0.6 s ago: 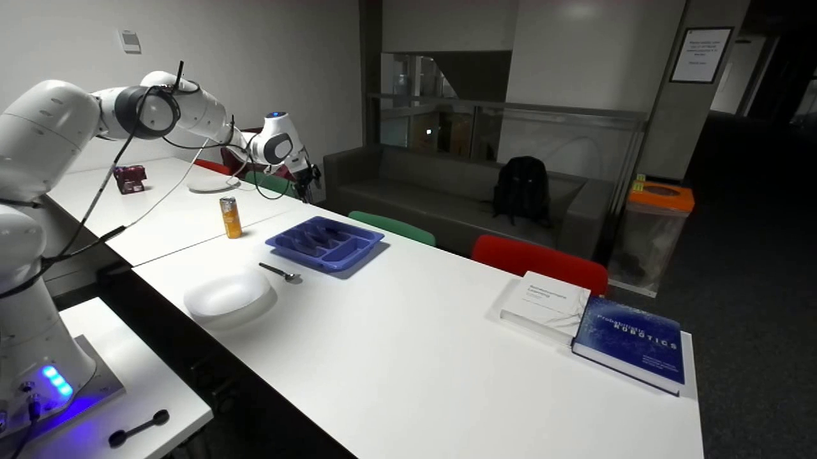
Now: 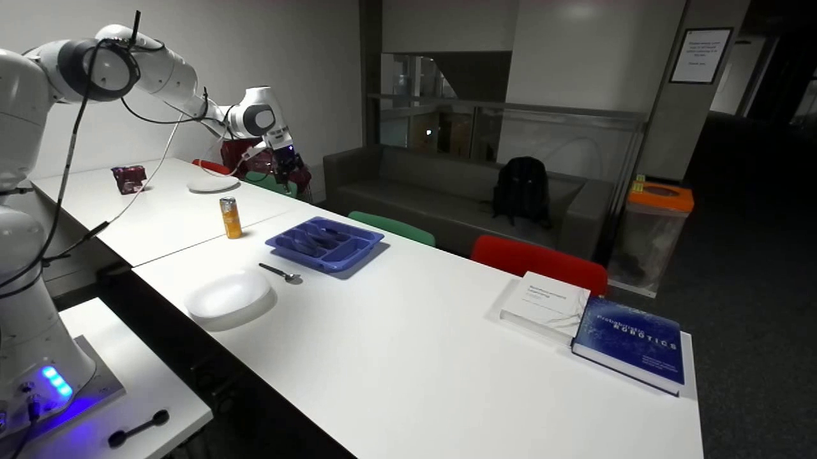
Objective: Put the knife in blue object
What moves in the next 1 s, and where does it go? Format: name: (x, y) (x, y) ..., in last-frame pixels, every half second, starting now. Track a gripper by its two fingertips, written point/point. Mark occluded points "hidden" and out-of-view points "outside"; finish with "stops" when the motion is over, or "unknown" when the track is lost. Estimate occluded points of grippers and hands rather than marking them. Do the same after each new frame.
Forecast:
gripper: (291, 193)/(303, 182) (275, 203)/(283, 194) (276, 211)/(279, 204)

